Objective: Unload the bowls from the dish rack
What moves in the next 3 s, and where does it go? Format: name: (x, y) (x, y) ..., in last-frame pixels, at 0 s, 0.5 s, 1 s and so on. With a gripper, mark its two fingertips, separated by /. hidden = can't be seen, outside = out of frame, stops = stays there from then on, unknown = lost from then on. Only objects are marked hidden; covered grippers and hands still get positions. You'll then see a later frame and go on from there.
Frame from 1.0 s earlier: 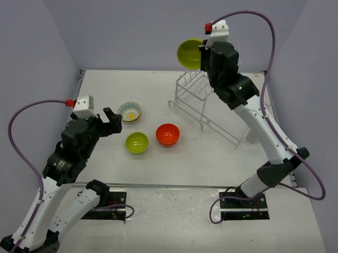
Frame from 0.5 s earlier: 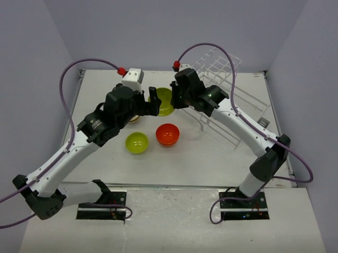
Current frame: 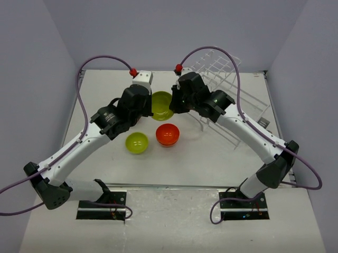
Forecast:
lime green bowl: (161, 106) (140, 123) (134, 140) stops
robot's left gripper: (148, 102)/(150, 103) (132, 118)/(132, 118) (124, 144)/(124, 144) (126, 143)/(126, 143) (118, 135)/(136, 130) (79, 119)/(102, 111) (65, 130)/(89, 120)
robot's right gripper: (171, 107)/(172, 106) (164, 113)/(182, 109) (177, 124)/(195, 117) (176, 130)/(194, 123) (181, 126)/(199, 120) (223, 113)/(245, 115) (244, 133)/(266, 136)

